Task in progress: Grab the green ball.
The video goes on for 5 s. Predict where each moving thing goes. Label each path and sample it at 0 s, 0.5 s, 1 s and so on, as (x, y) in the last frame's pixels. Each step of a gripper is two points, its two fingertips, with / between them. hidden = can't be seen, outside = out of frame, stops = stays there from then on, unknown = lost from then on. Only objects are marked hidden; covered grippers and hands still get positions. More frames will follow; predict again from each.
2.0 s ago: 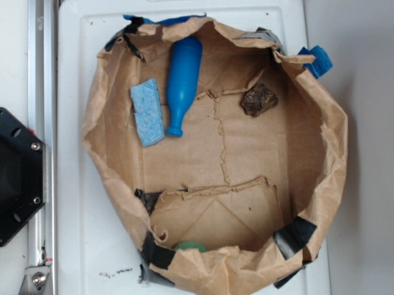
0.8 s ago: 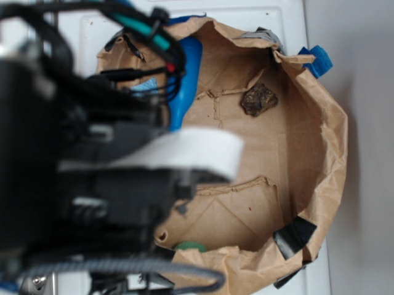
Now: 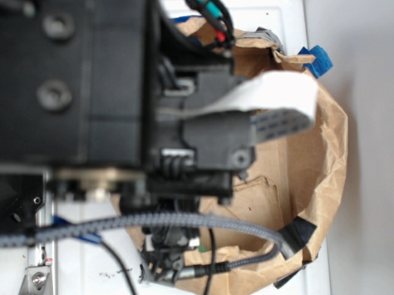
robot's right gripper: (169, 115)/(182, 201) (173, 114)/(186, 199) (177, 115)/(189, 199) (208, 111)/(209, 190) (201, 132)/(187, 202) (212, 145)/(193, 209) (212, 132)/(194, 193) (220, 122)/(203, 180) (222, 154)/(198, 209) (222, 159)/(193, 211) (227, 161)/(194, 210)

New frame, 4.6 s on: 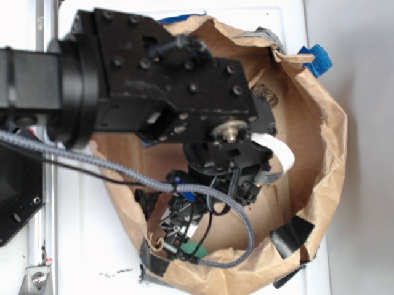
robot's right gripper: (222, 159)/(193, 211) (231, 163)/(195, 208) (241, 154)/(193, 188) (232, 187)/(176, 201) (226, 225)/(168, 227) (226, 246)/(173, 235) (219, 258)/(167, 242) (212, 268)/(161, 246) (205, 271)/(167, 253) (202, 268)/(172, 255) (200, 262)/(175, 253)

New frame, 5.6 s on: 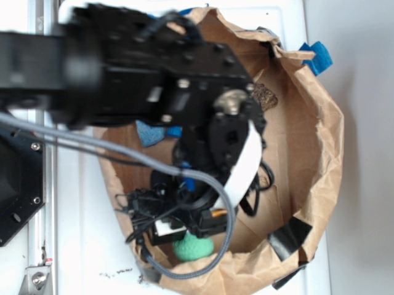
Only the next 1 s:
green ball: (193, 244) (199, 206) (193, 158)
robot's right gripper: (202, 235)/(178, 241) (195, 191)/(179, 210) (181, 145)/(177, 171)

